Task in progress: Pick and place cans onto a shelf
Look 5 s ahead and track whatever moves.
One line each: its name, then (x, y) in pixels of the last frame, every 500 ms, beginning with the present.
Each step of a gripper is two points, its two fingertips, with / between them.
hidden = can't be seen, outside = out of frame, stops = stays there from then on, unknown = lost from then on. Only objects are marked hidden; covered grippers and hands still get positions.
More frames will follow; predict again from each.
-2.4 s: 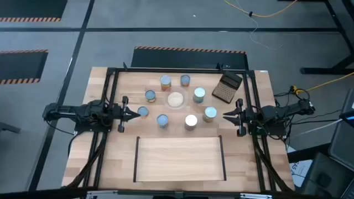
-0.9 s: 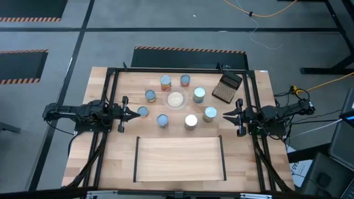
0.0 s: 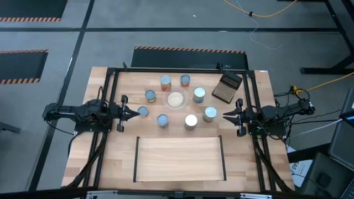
robot's left gripper: (140, 114)/(140, 114) (139, 111)/(139, 116) (137, 105)/(137, 110) (140, 101)/(141, 106) (149, 94)/(150, 99) (159, 85)/(161, 89) (170, 78)/(172, 81) (172, 77)/(174, 81) (169, 80)/(171, 83) (166, 82)/(169, 85) (166, 82)/(168, 85)

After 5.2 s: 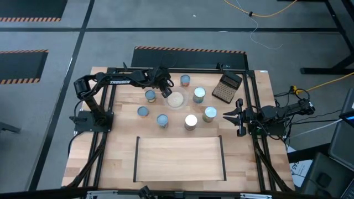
tall orange-labelled can: hidden hidden hidden hidden hidden (172, 88) (172, 111) (158, 142) (152, 145) stops
robot's left gripper: (166, 83)/(168, 85) (167, 84)/(167, 84) (167, 84)/(167, 84) (169, 85)/(169, 85) (170, 85)/(170, 85) (172, 86)/(172, 86) (168, 111)/(168, 111) (152, 143)/(152, 143) (145, 148)/(145, 148) stops

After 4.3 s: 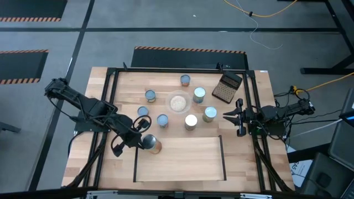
robot's left gripper: (145, 149)/(145, 149) (145, 148)/(145, 149) (147, 147)/(146, 148) (150, 147)/(149, 149) (163, 124)/(163, 126) (167, 92)/(167, 93) (156, 80)/(158, 84) (146, 86)/(147, 90) (150, 91)/(150, 95) (151, 95)/(151, 99) (153, 96)/(153, 100)

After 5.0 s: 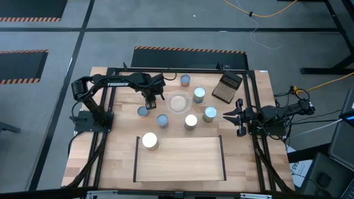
green and yellow can: hidden hidden hidden hidden hidden hidden hidden (163, 93) (172, 108) (175, 139) hidden
robot's left gripper: (153, 96)/(153, 100) (153, 96)/(153, 100) (153, 97)/(153, 100) (152, 97)/(152, 98) (152, 96)/(152, 96) (154, 95)/(154, 95) (154, 94)/(154, 94) (160, 93)/(160, 93) (170, 111)/(170, 111) (173, 141)/(173, 141) (169, 165)/(169, 165)

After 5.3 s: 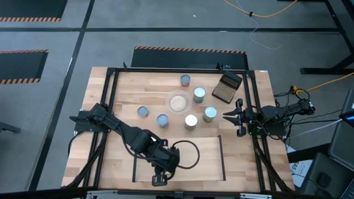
robot's left gripper: (167, 169)/(167, 169) (168, 168)/(168, 168) (169, 166)/(169, 166) (169, 166)/(169, 167) (170, 166)/(170, 169) (171, 166)/(171, 170) (171, 165)/(171, 170) (177, 159)/(175, 164) (177, 155)/(175, 160) (177, 156)/(175, 160) (176, 157)/(176, 157)

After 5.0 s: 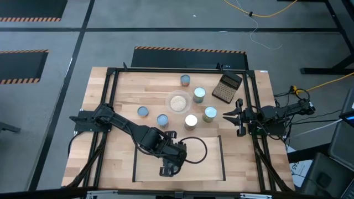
robot's left gripper: (176, 157)/(176, 157) (171, 157)/(171, 157) (171, 155)/(171, 155) (170, 152)/(170, 152) (167, 152)/(167, 152) (166, 154)/(166, 154) (166, 155)/(166, 156) (166, 155)/(167, 157) (166, 154)/(168, 157) (167, 149)/(169, 152) (168, 123)/(169, 126)

